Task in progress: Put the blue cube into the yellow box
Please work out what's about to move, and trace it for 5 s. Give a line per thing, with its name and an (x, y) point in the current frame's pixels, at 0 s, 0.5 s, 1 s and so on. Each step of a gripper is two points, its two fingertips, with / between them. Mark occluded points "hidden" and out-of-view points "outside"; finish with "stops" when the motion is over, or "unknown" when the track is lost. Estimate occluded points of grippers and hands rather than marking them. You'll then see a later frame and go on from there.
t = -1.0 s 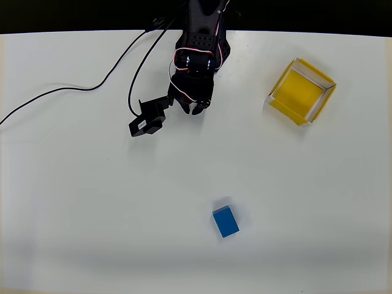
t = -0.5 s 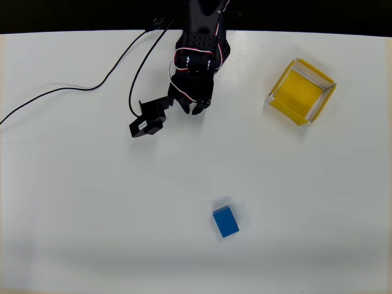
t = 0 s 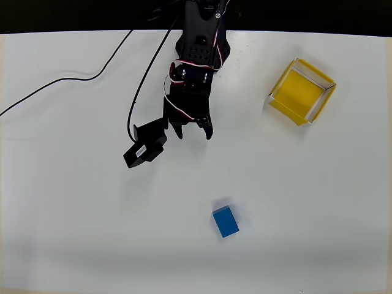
blue cube: (225, 222) (225, 222) (225, 222) (226, 221) (226, 221) (226, 221) (225, 223) (241, 224) (278, 190) (309, 143) (306, 107)
gripper: (182, 140)/(204, 141) (168, 193)/(204, 197) (181, 224)/(217, 227) (201, 230)/(237, 228) (210, 230)/(244, 227) (217, 227)/(238, 224) (216, 226)/(231, 223) (225, 230)/(241, 226) (276, 208)/(292, 200) (303, 145)/(318, 134) (294, 107)/(306, 96)

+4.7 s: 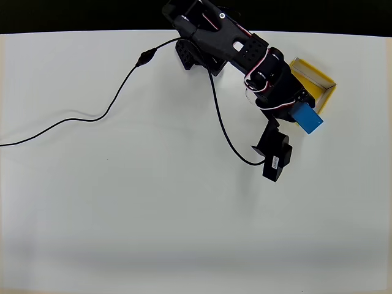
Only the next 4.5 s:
blue cube: (306, 118) (307, 100) (312, 97) (309, 97) (299, 97) stops
gripper: (296, 122)/(310, 111) (294, 101)/(306, 90) (300, 100)/(312, 89) (299, 99)/(314, 87) (311, 117)/(327, 103) (263, 169)/(264, 168) (213, 157)/(213, 157) (203, 124)/(203, 124) (200, 114)/(200, 114) (200, 114)/(200, 114)

